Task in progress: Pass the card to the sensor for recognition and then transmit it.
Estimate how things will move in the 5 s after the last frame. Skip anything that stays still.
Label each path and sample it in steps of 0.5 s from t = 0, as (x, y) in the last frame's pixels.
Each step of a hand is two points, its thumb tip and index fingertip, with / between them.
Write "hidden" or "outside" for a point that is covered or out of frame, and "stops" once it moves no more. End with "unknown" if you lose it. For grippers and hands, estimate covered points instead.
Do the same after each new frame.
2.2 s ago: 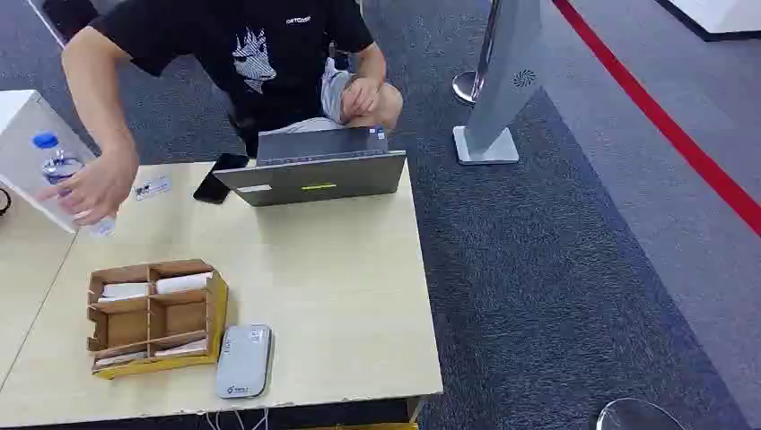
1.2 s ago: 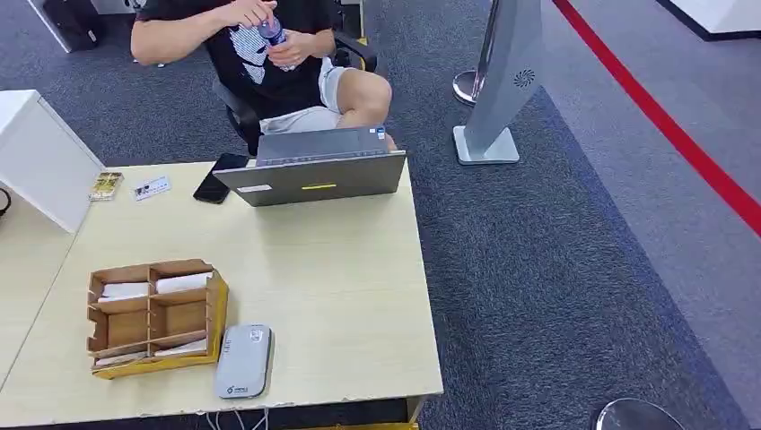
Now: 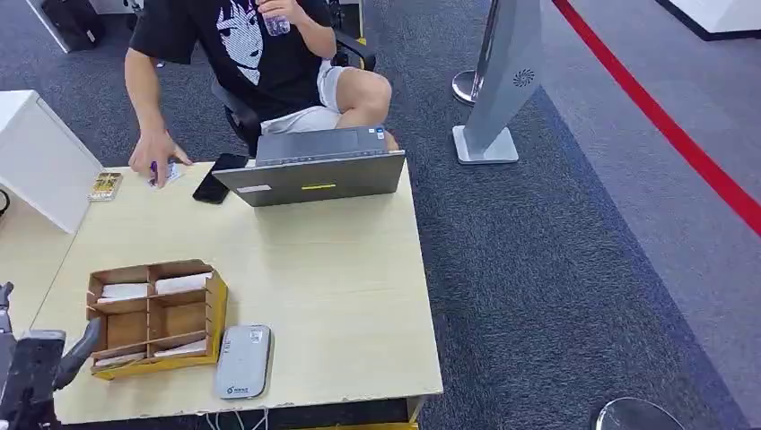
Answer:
clear water bottle with blue cap: (274, 12) hidden hidden hidden hidden (271, 19) (274, 29) (271, 41) (270, 61) (293, 75) (315, 88)
white ID card: (165, 175) (146, 113) (133, 140) (121, 167) (148, 230) (206, 320) (237, 355) (233, 329) (209, 279) (182, 239) (156, 198)
human hand on the left: (190, 163)/(160, 186) (144, 106)/(126, 103) (129, 130)/(103, 129) (114, 155)/(79, 154) (147, 107)/(123, 105) (233, 24)/(239, 16) (264, 14)/(280, 7) (252, 18)/(263, 26) (224, 31)/(229, 58) (181, 91)/(177, 111) (139, 152)/(125, 164)
human hand on the right: (274, 1)/(257, 4) outside outside outside outside (283, 16)/(263, 26) (284, 19)/(261, 40) (278, 27)/(261, 52) (272, 48)/(266, 74) (291, 62)/(286, 86) (310, 75)/(306, 97)
five-fingered robot hand: (96, 321)/(10, 285) (102, 213)/(39, 129) (106, 204)/(71, 147) (110, 195)/(102, 164) (141, 239)/(150, 223) (199, 327)/(208, 312) (238, 363)/(248, 350) (234, 338)/(245, 324) (208, 296)/(212, 277) (189, 300)/(163, 261) (169, 303)/(113, 245)

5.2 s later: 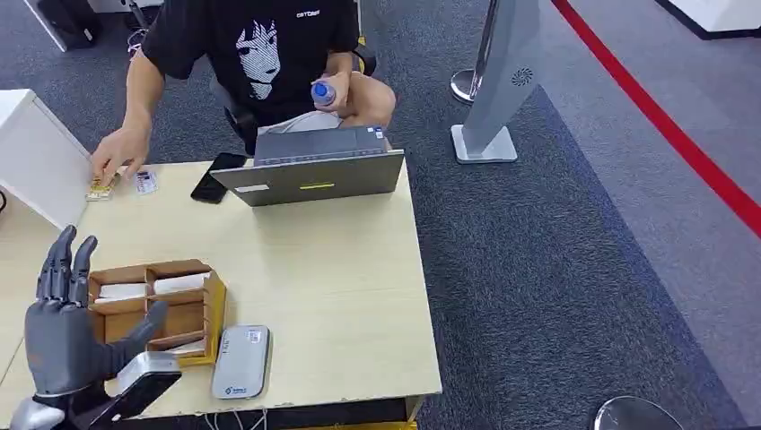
clear water bottle with blue cap: (325, 94) (334, 95) (338, 102) (304, 100) (271, 97) (182, 138) (92, 179) (21, 211) stops
yellow patterned card: (105, 184) (105, 184) (178, 322) (177, 337) (176, 353) (176, 353) (176, 353) (176, 353) (176, 353) (176, 353) hidden
human hand on the left: (121, 176)/(105, 185) (118, 164)/(106, 178) (165, 309)/(171, 323) (215, 190)/(223, 213) (264, 71)/(275, 102) outside outside outside outside (172, 176)/(168, 182) (168, 190)/(166, 198)
human hand on the right: (317, 81)/(314, 102) (326, 78)/(325, 109) (329, 94)/(333, 116) (302, 90)/(300, 113) (275, 86)/(268, 109) (293, 91)/(291, 114) (312, 97)/(314, 118) (326, 102)/(332, 121) (325, 102)/(326, 122) (323, 23)/(329, 24) outside
five-fingered robot hand: (162, 304)/(93, 239) (128, 388)/(32, 341) (107, 404)/(26, 428) (108, 395)/(53, 377) (109, 386)/(81, 325) (123, 385)/(109, 324) (137, 384)/(137, 322) (150, 380)/(163, 319) (171, 373)/(186, 319) (174, 365)/(188, 338) (171, 363)/(183, 343)

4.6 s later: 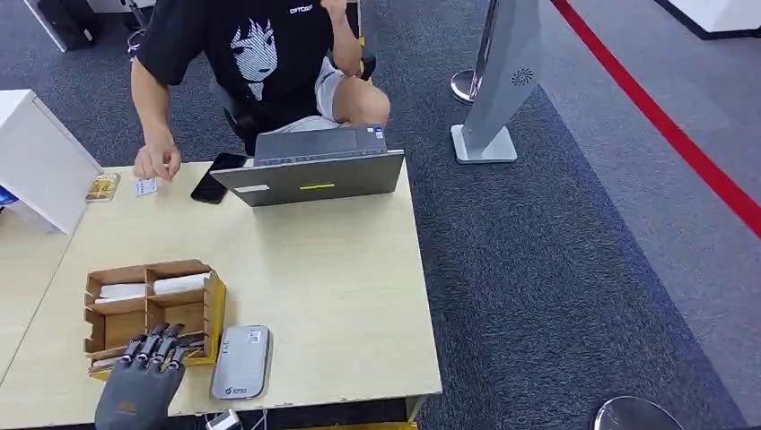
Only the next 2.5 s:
yellow patterned card: (176, 353) hidden hidden hidden hidden (103, 189)
human hand on the left: (172, 176)/(168, 182) (167, 193)/(166, 202) (162, 210)/(164, 222) (148, 200)/(143, 211) (135, 190)/(122, 199) (124, 182)/(105, 190)
five-fingered robot hand: (174, 363)/(187, 342) (170, 362)/(182, 343) (167, 361)/(177, 344) (135, 335)/(116, 309) (104, 309)/(54, 273) (80, 289)/(5, 245)

